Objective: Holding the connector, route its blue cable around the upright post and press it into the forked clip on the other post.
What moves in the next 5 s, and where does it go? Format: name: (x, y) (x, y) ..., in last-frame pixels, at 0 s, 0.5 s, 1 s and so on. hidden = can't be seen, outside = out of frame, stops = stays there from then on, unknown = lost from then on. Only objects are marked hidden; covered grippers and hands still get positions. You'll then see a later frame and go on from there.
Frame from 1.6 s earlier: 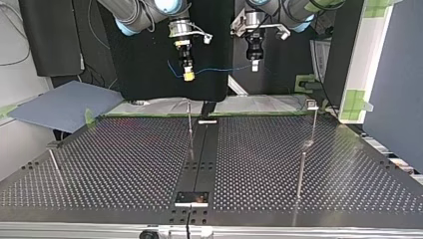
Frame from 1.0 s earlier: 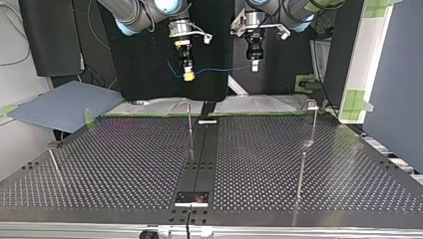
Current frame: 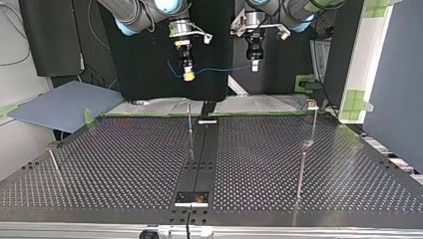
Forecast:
robot's right gripper: (189, 76) (189, 76) (189, 76) (189, 76) (189, 76) (189, 76) (189, 76) (189, 76) (196, 68) stops

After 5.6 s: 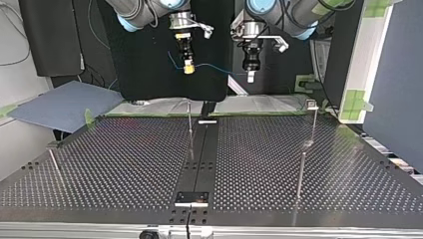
blue cable with connector: (210, 67) (211, 80) (213, 94) (215, 107) (227, 113) (239, 120) (250, 135) (254, 147) (256, 155) (253, 156) (247, 154)
robot's left gripper: (250, 80) (265, 89) (272, 100) (282, 110) (302, 126) (332, 140) (350, 159) (346, 180) (356, 184) (340, 181) (326, 176)
robot's right gripper: (189, 68) (176, 79) (171, 98) (176, 103) (184, 110) (187, 116) (188, 128) (193, 138) (190, 145) stops

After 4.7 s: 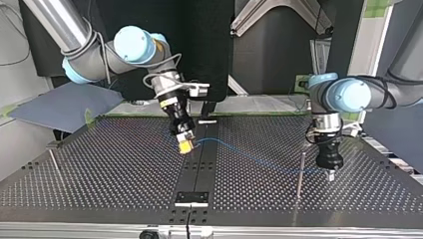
blue cable with connector: (251, 156) (245, 153) (243, 149) (242, 146) (241, 143) (236, 139) (232, 135) (231, 130) (230, 125) (231, 121) (233, 119)
robot's left gripper: (333, 178) (316, 171) (308, 167) (308, 168) (305, 167) (310, 164) stops
robot's right gripper: (188, 145) (189, 141) (192, 134) (192, 128) (188, 122) (181, 110) (164, 101) (152, 92) (151, 87) (153, 83) (160, 80)

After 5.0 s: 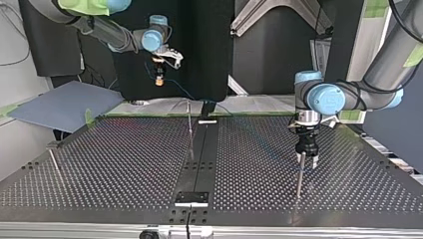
blue cable with connector: (233, 119) (233, 114) (235, 112) (239, 112) (239, 112) (240, 111) stops
robot's left gripper: (308, 163) (308, 163) (308, 163) (309, 163) (309, 163) (310, 160) (312, 157) (320, 156) (328, 154) (334, 152) (333, 153)
robot's right gripper: (160, 80) (163, 70) (161, 73) (156, 83) (155, 89) (161, 88) (162, 87) stops

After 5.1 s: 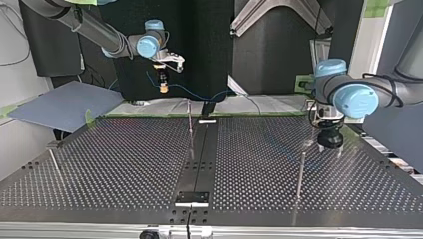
robot's left gripper: (332, 152) (328, 145) (331, 135) (347, 131) (348, 146) (332, 144) (332, 143) (331, 141) (334, 138) (333, 138) (329, 144)

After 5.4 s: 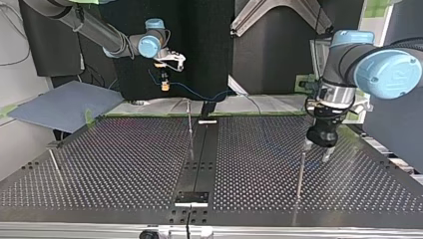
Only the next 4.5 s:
robot's left gripper: (319, 153) (319, 154) (322, 160) (334, 176) (344, 195) (342, 206) (336, 203) (329, 199) (322, 194) (320, 186)

